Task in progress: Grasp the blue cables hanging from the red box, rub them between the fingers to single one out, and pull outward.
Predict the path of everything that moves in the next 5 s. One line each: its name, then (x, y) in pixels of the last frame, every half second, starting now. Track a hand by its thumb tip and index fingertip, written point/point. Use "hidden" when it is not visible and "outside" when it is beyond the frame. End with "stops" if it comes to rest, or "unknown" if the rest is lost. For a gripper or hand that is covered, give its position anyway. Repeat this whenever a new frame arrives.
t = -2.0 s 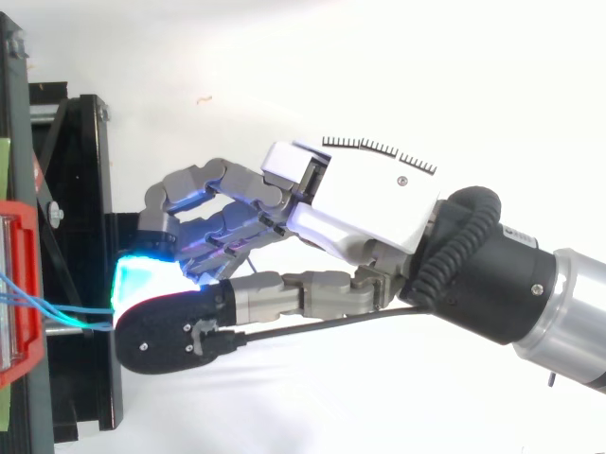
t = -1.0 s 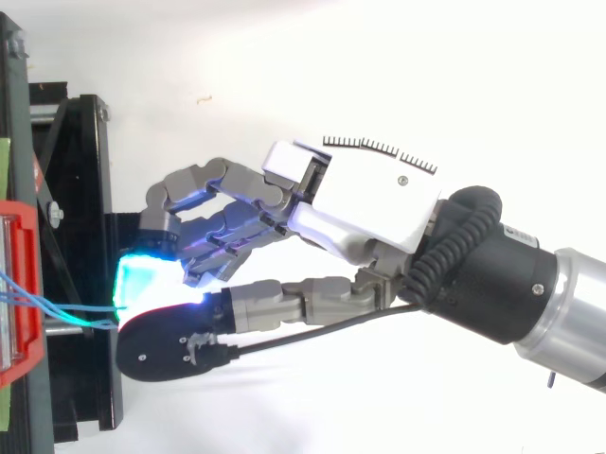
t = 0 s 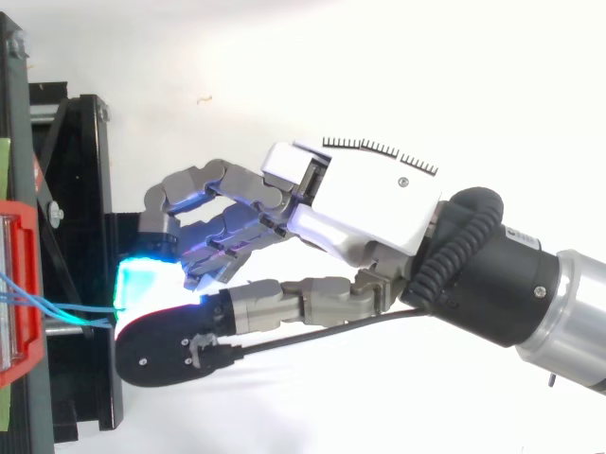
blue cables: (89, 311) (106, 312) (97, 307) (95, 305) (95, 306) (95, 306) (95, 306) (95, 306) (106, 308) (114, 303) (133, 288)
robot hand: (123, 337)/(140, 321) (117, 321)/(141, 320) (130, 323)/(150, 319) (128, 318)/(151, 317) (130, 334)/(151, 319) (130, 339)/(151, 320) (130, 340)/(151, 321) (128, 332)/(151, 321) (125, 323)/(151, 321) (137, 316)/(164, 316) (175, 299)/(204, 299)

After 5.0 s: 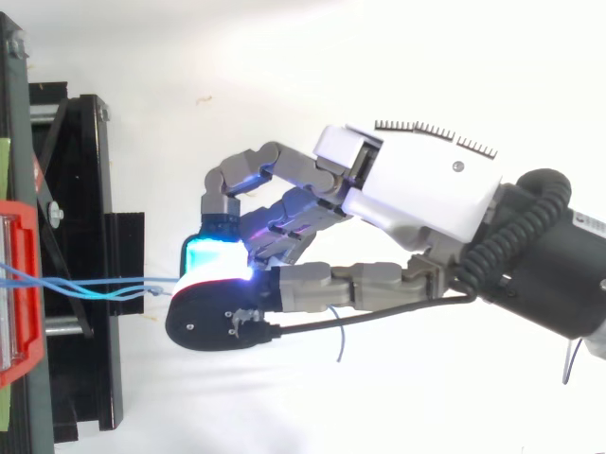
blue cables: (133, 288) (144, 287) (144, 284) (144, 307) (144, 314) stops
robot hand: (175, 299)/(204, 299) (187, 294)/(212, 294) (197, 288)/(220, 293) (188, 348)/(208, 348) (175, 367)/(196, 363) stops

